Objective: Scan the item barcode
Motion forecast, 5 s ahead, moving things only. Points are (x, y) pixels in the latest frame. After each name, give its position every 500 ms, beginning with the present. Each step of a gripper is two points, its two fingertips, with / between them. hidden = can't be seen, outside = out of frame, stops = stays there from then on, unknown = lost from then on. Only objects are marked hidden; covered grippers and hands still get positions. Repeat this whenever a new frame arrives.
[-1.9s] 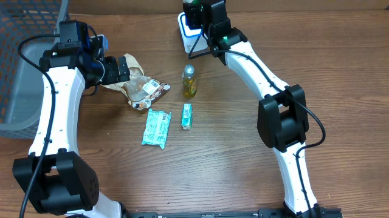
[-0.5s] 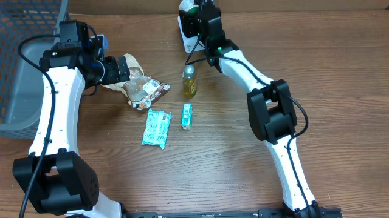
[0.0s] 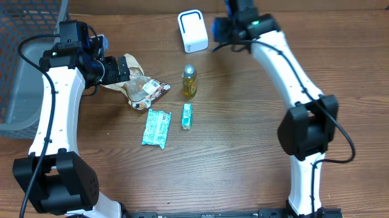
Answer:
jar with green lid: hidden (283, 85) (289, 91) stops
robot's right gripper: (218, 33)/(235, 34) (272, 80)/(288, 85) (279, 92)/(298, 99) (281, 67)/(308, 77) (251, 34)/(271, 50) (190, 56)/(218, 61) (179, 71)/(208, 74) (183, 81)/(201, 83) (187, 81)/(198, 81) (177, 76)/(204, 73) (186, 77)/(200, 77)

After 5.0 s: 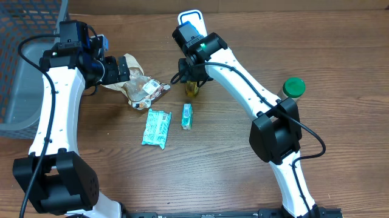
yellow bottle with silver cap: (192, 81) (193, 81) (193, 82) (193, 82) (196, 82) (207, 82) (218, 81) (211, 85) (210, 118) (214, 113) (214, 112)
robot's right gripper: (186, 77)/(201, 77) (182, 79)/(205, 74) (180, 80)/(205, 75) (185, 77)/(201, 78) (190, 77)/(200, 78) (207, 70)/(216, 72) (221, 67)/(227, 70) (217, 72)/(222, 73) (213, 105)/(217, 105) (219, 100)/(222, 100) (219, 100)/(222, 99)

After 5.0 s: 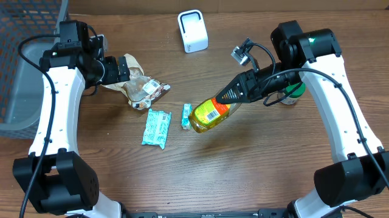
yellow bottle with silver cap: (214, 112) (215, 114) (219, 116) (219, 115) (224, 89) (219, 68) (206, 54) (216, 56) stops
robot's right gripper: (219, 100)/(222, 99) (220, 101)/(223, 101) (223, 104)/(227, 104) (224, 106)/(228, 106) (225, 78)/(232, 77) (224, 47)/(234, 45) (204, 37)/(213, 35) (201, 39)/(219, 36) (229, 33)/(246, 37) (222, 33)/(239, 43) (219, 41)/(234, 48)

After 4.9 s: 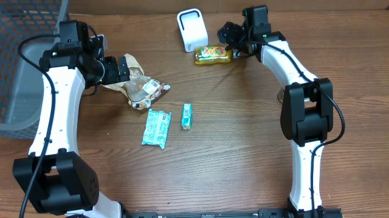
yellow bottle with silver cap: (216, 55) (210, 69) (211, 74) (211, 74) (211, 74) (210, 66) (204, 42) (196, 28) (201, 33) (217, 43) (234, 53)
robot's right gripper: (220, 35)/(236, 43) (213, 78)/(223, 83) (202, 81)/(219, 79) (200, 71)/(223, 67) (201, 74)/(222, 71) (207, 75)/(221, 73) (197, 32)/(212, 30) (191, 25)/(206, 23) (188, 31)/(202, 29) (191, 35)/(205, 34) (230, 62)/(247, 60)

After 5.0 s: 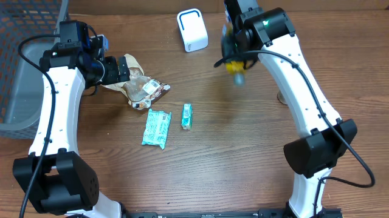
yellow bottle with silver cap: (234, 53) (249, 82) (244, 97) (244, 101) stops
robot's right gripper: (230, 62)/(247, 60) (242, 83)/(258, 83) (235, 97)/(250, 97) (235, 99)/(256, 99) (235, 111)/(259, 112) (237, 110)/(255, 112) (241, 115)/(260, 117) (238, 120)/(255, 122) (240, 121)/(252, 122) (242, 121)/(250, 122) (246, 116)/(252, 117)

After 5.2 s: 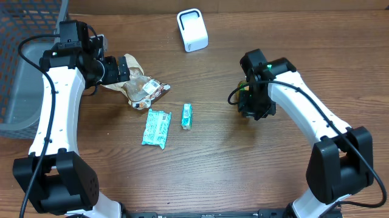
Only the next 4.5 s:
yellow bottle with silver cap: (247, 99) (245, 105) (246, 109) (247, 110) (247, 109) (246, 109) (246, 109) (247, 108) (255, 104) (269, 102)
robot's right gripper: (245, 115)/(251, 115) (245, 113)/(252, 115) (248, 108)/(256, 110) (250, 105)/(260, 107) (240, 99)/(267, 103) (239, 105)/(264, 97) (239, 113)/(254, 104) (243, 110)/(255, 104) (251, 102)/(265, 98) (267, 96)/(282, 95)

